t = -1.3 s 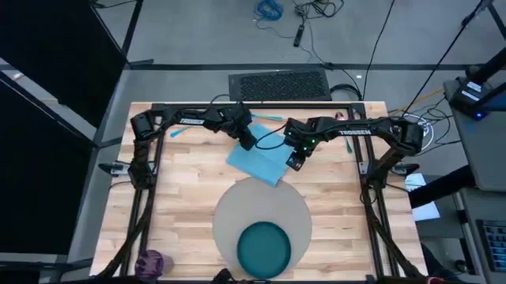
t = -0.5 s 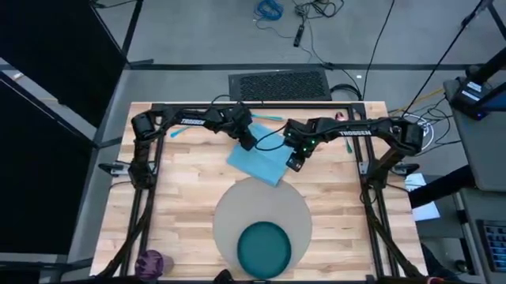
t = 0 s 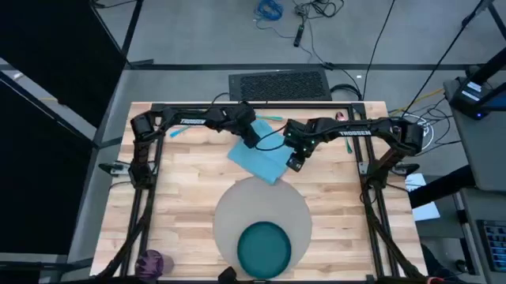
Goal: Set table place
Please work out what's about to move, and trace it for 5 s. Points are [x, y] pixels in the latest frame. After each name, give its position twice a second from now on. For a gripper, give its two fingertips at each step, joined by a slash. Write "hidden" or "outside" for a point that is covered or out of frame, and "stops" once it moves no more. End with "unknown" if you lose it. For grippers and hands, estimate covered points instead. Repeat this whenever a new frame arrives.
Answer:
left gripper: [244, 137]/[250, 131] [245, 137]/[250, 131] [245, 136]/[249, 131] [245, 136]/[249, 132] [245, 136]/[249, 132] [245, 136]/[249, 132] [245, 136]/[249, 132] [245, 137]/[250, 132] [245, 136]/[252, 129] [246, 132]/[256, 124] [241, 129]/[253, 121]
right gripper: [287, 155]/[285, 152] [287, 155]/[285, 152] [287, 155]/[285, 152] [287, 155]/[285, 152] [287, 155]/[285, 152] [287, 155]/[285, 152] [287, 156]/[285, 152] [287, 157]/[285, 152] [290, 153]/[287, 146] [308, 137]/[304, 128] [315, 138]/[311, 128]

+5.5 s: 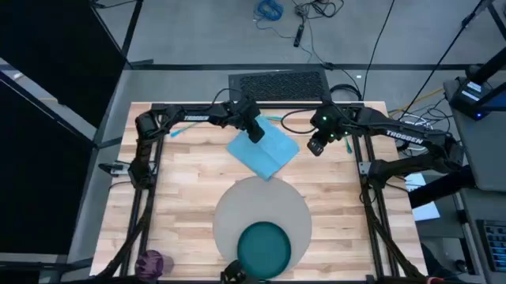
left gripper: [243, 130]/[255, 121] [238, 137]/[251, 128] [237, 145]/[247, 134] [235, 153]/[245, 142] [238, 156]/[246, 145] [240, 155]/[246, 147] [241, 154]/[245, 149] [242, 153]/[244, 150] [243, 154]/[245, 151] [248, 161]/[251, 157] [252, 163]/[254, 160]
right gripper: [315, 138]/[311, 128] [311, 143]/[307, 132] [292, 161]/[289, 149] [288, 162]/[286, 149] [293, 155]/[289, 143] [295, 150]/[291, 142] [295, 149]/[293, 145] [294, 148]/[292, 144] [291, 141]/[289, 138] stops

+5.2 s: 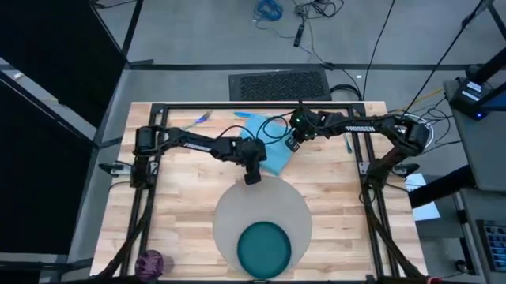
left gripper: [253, 163]/[255, 160] [253, 163]/[255, 160] [253, 164]/[255, 160] [249, 160]/[252, 151] [245, 157]/[247, 145] [243, 159]/[244, 145] [243, 156]/[244, 147] [243, 153]/[244, 149] [244, 151]/[244, 149] [246, 150]/[246, 147] [248, 148]/[248, 146]
right gripper: [292, 139]/[289, 136] [295, 135]/[291, 129] [297, 136]/[292, 127] [286, 154]/[283, 143] [275, 169]/[273, 157] [271, 172]/[270, 161] [271, 171]/[270, 163] [272, 169]/[271, 166] stops

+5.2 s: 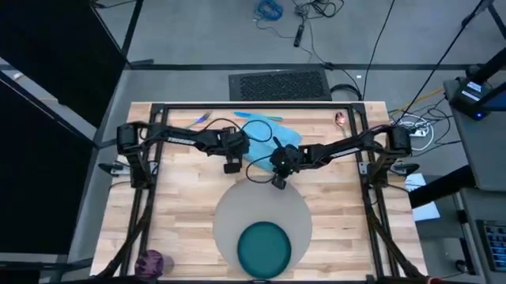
light blue napkin: [269, 144] [267, 143] [264, 150] [262, 172] [259, 172] [259, 174] [259, 178] [261, 183] [264, 174] stops
left gripper: [248, 148]/[248, 145] [248, 142]/[248, 140] [242, 140]/[242, 138] [235, 149]/[234, 146] [235, 161]/[235, 158] [237, 164]/[237, 162] [238, 169]/[238, 166] [241, 170]/[241, 168] [247, 163]/[247, 161] [253, 156]/[253, 154] [252, 164]/[252, 161]
right gripper: [274, 167]/[273, 165] [280, 159]/[279, 156] [281, 156]/[281, 154] [280, 166]/[280, 164] [281, 177]/[280, 174] [279, 177]/[278, 175] [276, 179]/[275, 177] [278, 175]/[277, 172] [283, 159]/[282, 156] [288, 162]/[287, 160] [287, 173]/[287, 171]

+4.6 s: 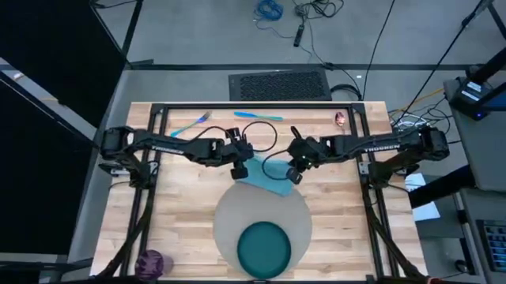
light blue napkin: [266, 174] [267, 175] [266, 175] [266, 175] [267, 176] [267, 177] [267, 177] [267, 177] [267, 177] [263, 177] [250, 174]
left gripper: [253, 155]/[253, 153] [251, 166]/[251, 163] [247, 170]/[247, 168] [245, 173]/[245, 170] [245, 175]/[246, 167] [247, 166]/[251, 158] [243, 152]/[256, 150] [243, 155]/[257, 154] [245, 161]/[258, 159] [245, 163]/[251, 161] [234, 166]/[240, 164]
right gripper: [289, 164]/[288, 162] [287, 175]/[286, 173] [282, 191]/[281, 189] [282, 194]/[281, 191] [283, 193]/[281, 185] [290, 180]/[287, 169] [306, 171]/[302, 159] [308, 170]/[304, 158] [308, 170]/[304, 158] [309, 169]/[305, 157] [311, 166]/[307, 154]

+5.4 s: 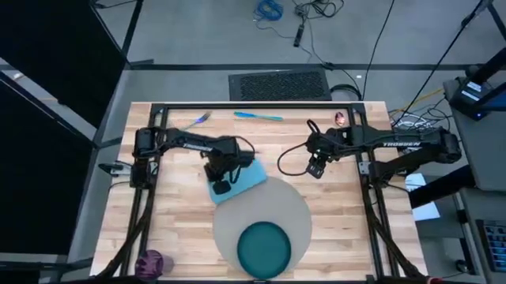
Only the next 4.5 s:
light blue napkin: [237, 181] [221, 202] [213, 225] [209, 242] stops
left gripper: [222, 176]/[227, 174] [211, 204]/[215, 200] [203, 229]/[206, 225] [199, 248]/[201, 244] [201, 250]/[203, 246] [203, 247]/[206, 242] [203, 249]/[209, 238] [213, 238]/[218, 225] [223, 227]/[228, 212] [233, 215]/[238, 200]

